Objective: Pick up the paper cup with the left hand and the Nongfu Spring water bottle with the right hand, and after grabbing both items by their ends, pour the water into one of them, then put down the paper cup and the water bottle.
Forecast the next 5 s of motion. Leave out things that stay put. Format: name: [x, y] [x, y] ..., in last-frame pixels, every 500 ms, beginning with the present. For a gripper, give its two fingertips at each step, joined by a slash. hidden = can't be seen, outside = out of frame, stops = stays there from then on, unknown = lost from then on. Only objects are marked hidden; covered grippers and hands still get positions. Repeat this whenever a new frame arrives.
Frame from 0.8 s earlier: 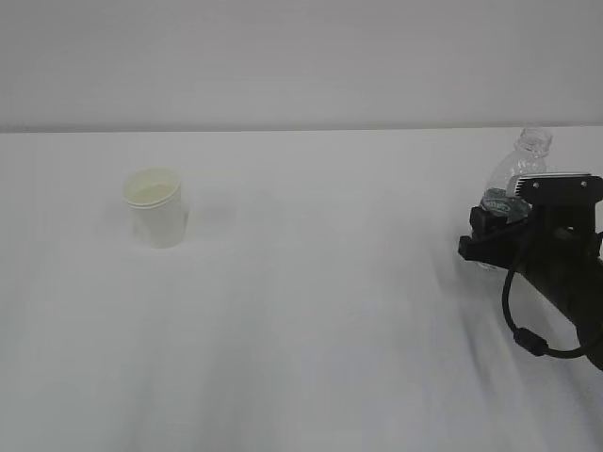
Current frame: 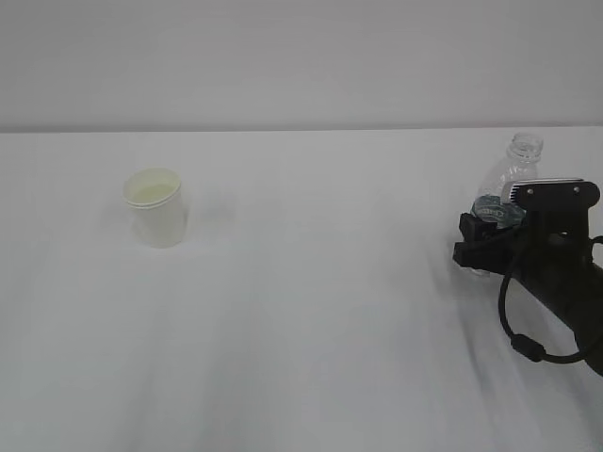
robot's right gripper: [465, 222]/[503, 220] [461, 218]/[510, 212] [470, 236]/[519, 231] [506, 243]/[561, 238] [560, 213]/outside outside outside outside outside stops

